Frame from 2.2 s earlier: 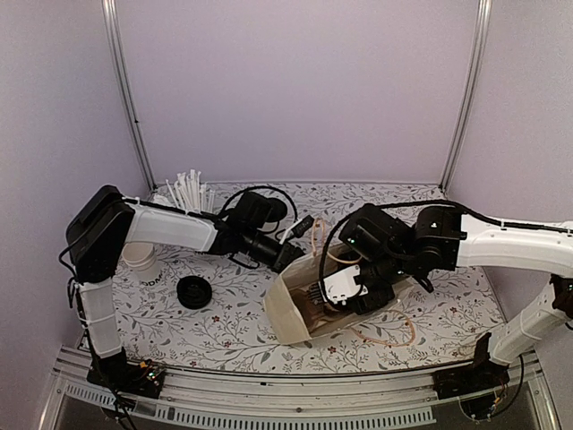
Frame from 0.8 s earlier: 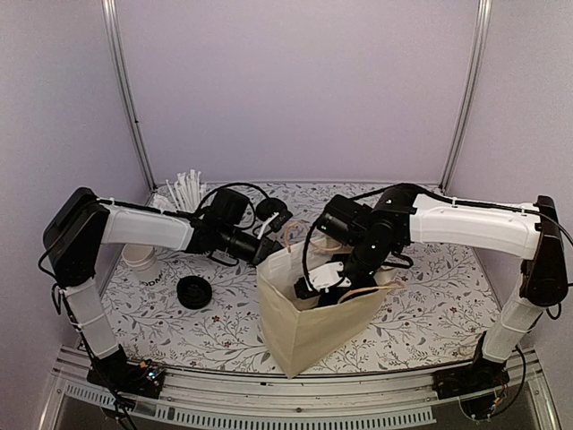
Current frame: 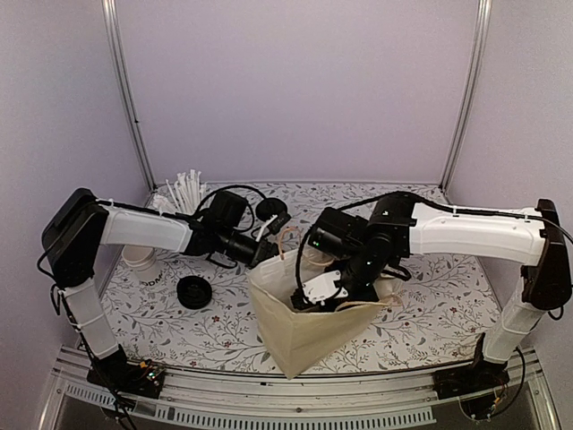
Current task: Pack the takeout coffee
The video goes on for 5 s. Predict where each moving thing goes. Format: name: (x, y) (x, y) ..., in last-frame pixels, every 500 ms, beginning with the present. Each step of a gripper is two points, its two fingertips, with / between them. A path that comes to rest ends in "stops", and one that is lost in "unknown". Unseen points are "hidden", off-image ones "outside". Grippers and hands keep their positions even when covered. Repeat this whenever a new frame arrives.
cream paper bag with handles: (318, 306) (318, 306) (321, 294) (320, 290) (323, 286) (324, 284) (327, 278) (335, 269) (339, 266) (337, 269) (333, 259)
white coffee cup with black lid: hidden hidden (337, 300) (334, 296) hidden hidden (348, 292) (353, 284) (357, 280) hidden (349, 271)
brown cardboard cup carrier: hidden hidden (316, 311) (313, 304) hidden hidden hidden (331, 280) hidden (331, 284) (329, 279)
robot's left gripper: (291, 270)/(296, 270) (286, 260)/(292, 261) (275, 230)/(281, 234) (269, 232)/(272, 239) (279, 232)/(283, 238) (288, 225)/(288, 225) (288, 219)/(293, 225) (296, 217)/(302, 225) (315, 213)/(318, 218) (320, 216)/(320, 216) (310, 211)/(310, 211)
robot's right gripper: (346, 321)/(336, 293) (345, 316)/(336, 289) (339, 312)/(328, 272) (338, 308)/(327, 272) (337, 309)/(326, 271) (328, 294)/(316, 252) (333, 269)/(320, 221) (333, 255)/(321, 205) (331, 258)/(318, 209) (337, 293)/(318, 250) (344, 254)/(327, 200)

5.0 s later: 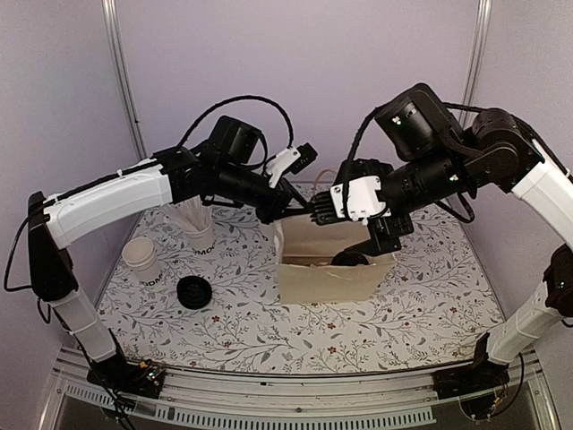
cream paper bag with handles: (333, 258) (342, 257) (351, 282) (363, 311) (359, 279) (350, 253) (346, 248) stops
white coffee cup with black lid: (349, 271) (355, 269) (360, 286) (367, 301) (367, 283) hidden hidden hidden hidden hidden hidden
brown cardboard cup carrier: (329, 279) (330, 274) (336, 287) (347, 300) (344, 285) hidden hidden hidden hidden hidden hidden
robot's left gripper: (310, 210)/(310, 210) (316, 221)/(316, 221) (327, 261)/(327, 261) (336, 297)/(336, 298) (333, 251)/(335, 256) (321, 205)/(331, 219) (289, 166)/(308, 181) (258, 173)/(281, 180) (256, 194)/(283, 203) (262, 198)/(287, 208) (262, 199)/(286, 209)
robot's right gripper: (346, 250)/(330, 196) (390, 214)/(389, 168) (409, 210)/(413, 168) (411, 216)/(416, 174) (414, 217)/(418, 174) (417, 218)/(422, 176) (419, 214)/(425, 174) (413, 222)/(422, 186) (411, 228)/(420, 193) (410, 229)/(418, 195) (409, 232)/(418, 198)

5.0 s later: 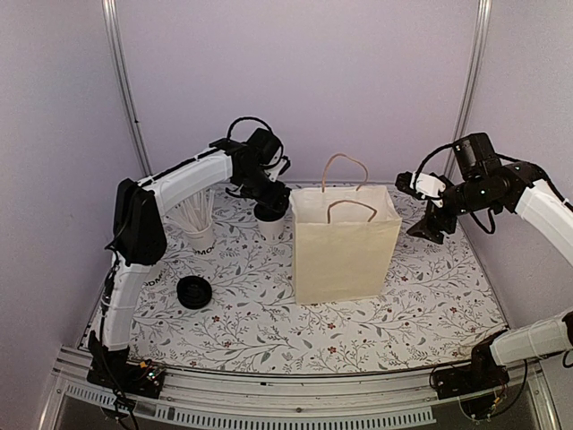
white coffee cup with black lid: (270, 220) (272, 221) (273, 222) (273, 222) (261, 229) (256, 267) (257, 292) (256, 301) stops
robot's left gripper: (262, 199)/(287, 209) (262, 199)/(290, 212) (262, 202)/(286, 212) (261, 203)/(286, 213) (256, 208)/(278, 217) (242, 236)/(264, 251) (247, 267)/(268, 284) (249, 278)/(272, 297) (245, 267)/(275, 291) (207, 195)/(244, 219) (226, 247)/(256, 270)
robot's right gripper: (409, 232)/(418, 198) (409, 232)/(417, 198) (409, 234)/(417, 200) (409, 234)/(418, 200) (412, 233)/(422, 199) (410, 233)/(420, 199) (402, 241)/(420, 212) (400, 242)/(419, 214) stops

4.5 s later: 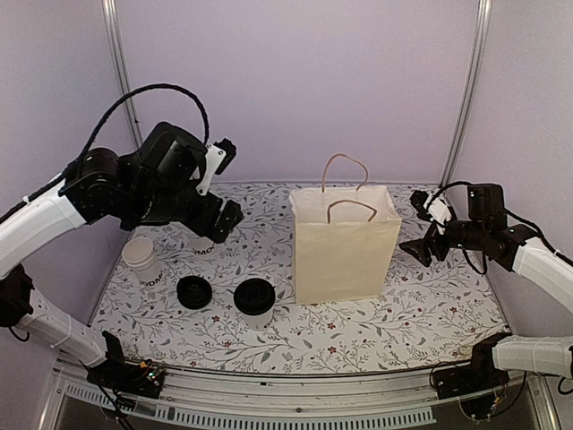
cream paper bag with handles: (344, 245) (344, 245) (344, 245) (344, 245) (344, 245) (344, 245) (344, 245) (344, 245) (344, 244) (340, 244) (315, 256)
white coffee cup with black lid: (255, 304) (255, 304) (255, 304) (255, 304) (255, 304) (255, 305) (260, 272) (263, 182) (304, 175) (313, 193) (295, 212)
robot's left gripper: (203, 195)/(241, 219) (226, 250)/(256, 272) (236, 280)/(265, 303) (242, 283)/(268, 305) (242, 286)/(267, 306) (243, 289)/(265, 307) (245, 255)/(270, 271) (230, 169)/(258, 177) (275, 161)/(301, 174) (288, 179)/(311, 194) (274, 200)/(296, 216)
robot's right gripper: (401, 245)/(419, 216) (400, 247)/(417, 218) (400, 248)/(416, 219) (399, 249)/(415, 219) (399, 249)/(415, 219) (399, 249)/(415, 219) (401, 243)/(417, 212) (395, 241)/(406, 210) (398, 248)/(405, 217) (381, 242)/(387, 213) (357, 259)/(358, 229)

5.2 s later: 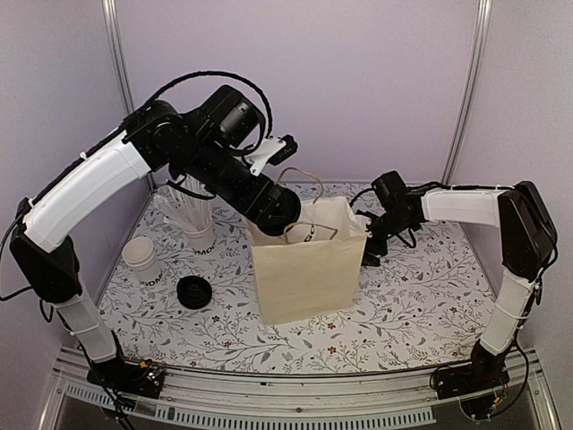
cream paper bag with handles: (306, 260) (287, 278) (278, 286) (275, 287) (273, 287) (267, 286) (262, 285) (260, 284) (254, 272) (253, 261) (269, 263)
white coffee cup with black lid: (288, 219) (263, 244) (259, 254) (260, 258) (259, 262) (256, 266) (251, 272) (245, 276) (251, 261) (259, 247) (265, 253)
robot's left gripper: (263, 203)/(286, 218) (235, 229)/(260, 242) (233, 236)/(258, 246) (241, 246)/(269, 254) (235, 250)/(264, 257) (234, 254)/(262, 263) (234, 256)/(263, 266) (233, 239)/(273, 249) (224, 198)/(266, 200) (224, 183)/(263, 193) (248, 195)/(286, 209)
robot's right gripper: (351, 264)/(351, 234) (346, 294)/(341, 260) (356, 306)/(352, 270) (356, 305)/(351, 268) (355, 306)/(349, 269) (355, 306)/(349, 269) (354, 307)/(349, 271) (355, 309)/(349, 273) (361, 305)/(357, 268) (366, 259)/(364, 215) (366, 259)/(363, 216)

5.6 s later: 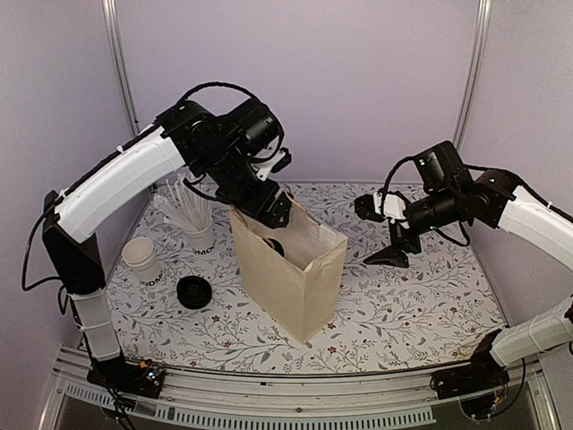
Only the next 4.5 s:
cream paper bag with handles: (289, 265) (289, 265) (289, 264) (289, 260) (292, 254) (308, 239) (308, 242) (303, 253) (296, 266) (292, 275)
white coffee cup with black lid: hidden hidden hidden hidden hidden hidden (331, 266) (330, 270) (327, 277) (325, 281)
white coffee cup with black lid: (272, 260) (272, 260) (272, 260) hidden hidden hidden (289, 247) (286, 253) (281, 263) (278, 270)
robot's left gripper: (249, 207)/(286, 225) (247, 195)/(283, 219) (211, 170)/(250, 188) (183, 172)/(223, 185) (186, 171)/(226, 188) (189, 168)/(228, 189) (184, 168)/(223, 188) (180, 165)/(220, 182) stops
robot's right gripper: (365, 262)/(362, 218) (365, 260)/(361, 216) (334, 219)/(332, 184) (303, 198)/(306, 182) (312, 165)/(312, 164) (307, 169)/(308, 168) (300, 210)/(300, 209) (295, 236)/(295, 234) (291, 263)/(290, 262) (293, 274)/(292, 273)

